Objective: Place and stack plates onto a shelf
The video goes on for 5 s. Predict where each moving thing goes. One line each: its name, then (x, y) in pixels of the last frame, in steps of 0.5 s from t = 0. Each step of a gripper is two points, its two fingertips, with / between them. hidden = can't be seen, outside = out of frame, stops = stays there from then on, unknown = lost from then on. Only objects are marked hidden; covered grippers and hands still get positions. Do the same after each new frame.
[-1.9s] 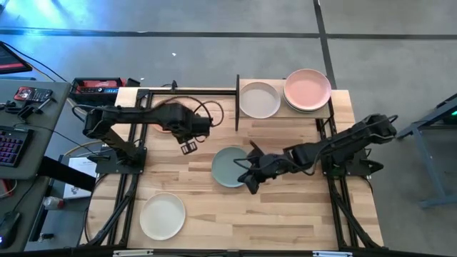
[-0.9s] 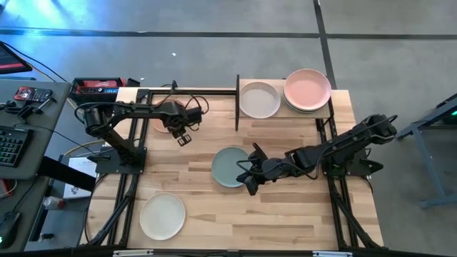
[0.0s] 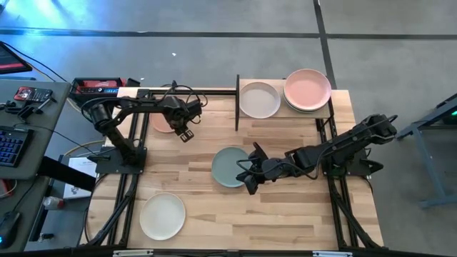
terracotta pink plate: (169, 116) (168, 117) (167, 118) (163, 122) (174, 121) (193, 120) (204, 120) (210, 121) (216, 122) (219, 123) (221, 125)
robot's left gripper: (177, 128)/(179, 131) (178, 128)/(179, 129) (175, 133)/(175, 133) (168, 138)/(168, 138) (169, 141)/(169, 141) (182, 139)/(182, 139) (188, 138)/(188, 138) (196, 141)/(196, 141) (201, 140)/(201, 140) (205, 140)/(205, 140) (207, 140)/(207, 141)
robot's right gripper: (237, 178)/(237, 177) (237, 178)/(237, 177) (234, 173)/(235, 172) (224, 153)/(225, 152) (223, 125)/(223, 124) (220, 115)/(221, 114) (234, 104)/(237, 102) (240, 115)/(243, 114) (239, 118)/(242, 117) (239, 120)/(241, 119) (241, 121)/(241, 121)

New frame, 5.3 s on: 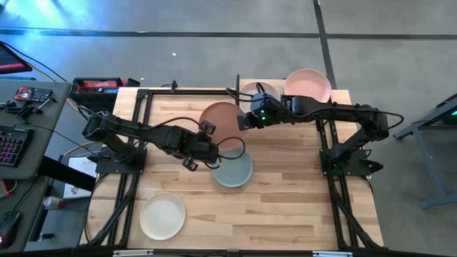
terracotta pink plate: (223, 126) (236, 124) (248, 106) (261, 88) (264, 91) (262, 94) (262, 94) (261, 96) (260, 97) (259, 98) (259, 94)
robot's left gripper: (210, 142)/(208, 145) (210, 135)/(209, 140) (210, 128)/(209, 133) (209, 115)/(210, 120) (211, 109)/(213, 114) (211, 109)/(213, 114) (211, 109)/(213, 114) (211, 109)/(213, 114) (211, 108)/(213, 113) stops
robot's right gripper: (243, 122)/(243, 122) (255, 117)/(255, 117) (266, 95)/(266, 95) (278, 83)/(278, 83) (280, 85)/(280, 85) (279, 88)/(279, 88) (279, 88)/(279, 87) (277, 85)/(280, 84) (270, 111)/(272, 110) (262, 123)/(264, 121) (263, 115)/(266, 113)

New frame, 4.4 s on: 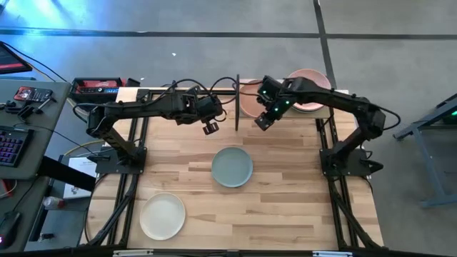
blue-green plate: (232, 167) (232, 167) (232, 167) (232, 167) (232, 167) (232, 167) (232, 167) (232, 171) (235, 173) (238, 161) (244, 127)
robot's left gripper: (209, 105)/(211, 110) (209, 105)/(211, 109) (207, 109)/(209, 113) (189, 122)/(192, 126) (177, 140)/(178, 144) (171, 153)/(173, 157) (169, 160)/(171, 165) (169, 161)/(171, 165) (171, 156)/(173, 160) (177, 150)/(179, 155) (178, 142)/(181, 146)
robot's right gripper: (263, 124)/(265, 121) (263, 117)/(265, 115) (263, 121)/(265, 119) (258, 142)/(261, 141) (253, 161)/(256, 160) (250, 168)/(253, 167) (250, 165)/(254, 164) (250, 166)/(251, 165) (252, 166)/(252, 166) (254, 150)/(254, 150) (262, 119)/(262, 119)

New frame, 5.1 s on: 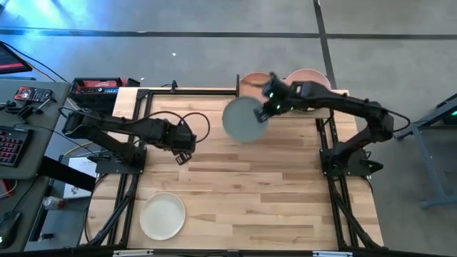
blue-green plate: (245, 119) (252, 104) (259, 89) (261, 88) (261, 88) (261, 89) stops
robot's left gripper: (179, 140)/(181, 145) (183, 135)/(186, 138) (183, 130)/(186, 134) (182, 128)/(185, 131) (182, 130)/(186, 133) (182, 130)/(186, 133) (184, 129)/(187, 132) (187, 141)/(190, 144) (180, 162)/(181, 166) (169, 183)/(170, 188) (162, 194)/(161, 199)
robot's right gripper: (264, 110)/(264, 110) (275, 79)/(275, 79) (278, 78)/(278, 78) (279, 80)/(279, 80) (279, 81)/(279, 81) (280, 81)/(280, 81) (279, 82)/(281, 81) (272, 82)/(275, 81) (261, 108)/(263, 106) (252, 133)/(255, 131) (247, 148)/(250, 146)

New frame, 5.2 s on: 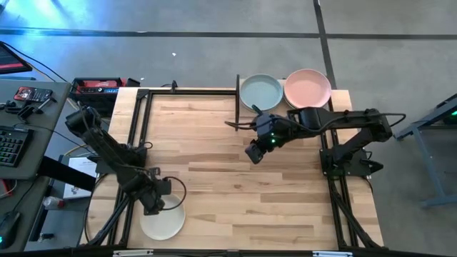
white plate: (162, 216) (162, 216) (166, 216) (179, 203) (200, 166) (215, 129) (221, 112) (228, 107) (233, 104) (234, 105) (242, 102)
robot's left gripper: (161, 192)/(160, 197) (160, 191)/(160, 196) (162, 194)/(162, 195) (171, 190)/(171, 190) (188, 152)/(188, 152) (200, 111)/(200, 111) (201, 98)/(201, 98) (210, 93)/(210, 93) (212, 93)/(212, 93) (214, 92)/(215, 94) (215, 89)/(218, 92)
robot's right gripper: (246, 151)/(249, 148) (246, 151)/(249, 148) (246, 150)/(249, 148) (246, 147)/(249, 143) (246, 131)/(251, 126) (248, 113)/(253, 108) (248, 101)/(253, 96) (246, 98)/(251, 94) (249, 97)/(250, 96) (253, 96)/(253, 96) (259, 93)/(259, 93)

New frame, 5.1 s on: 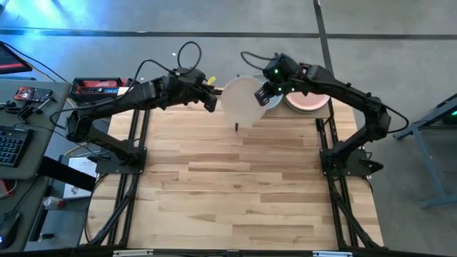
white plate: (244, 101) (255, 86) (262, 82) (261, 87) stops
robot's right gripper: (262, 89)/(262, 89) (275, 70)/(275, 70) (278, 76)/(278, 76) (280, 80)/(280, 80) stops

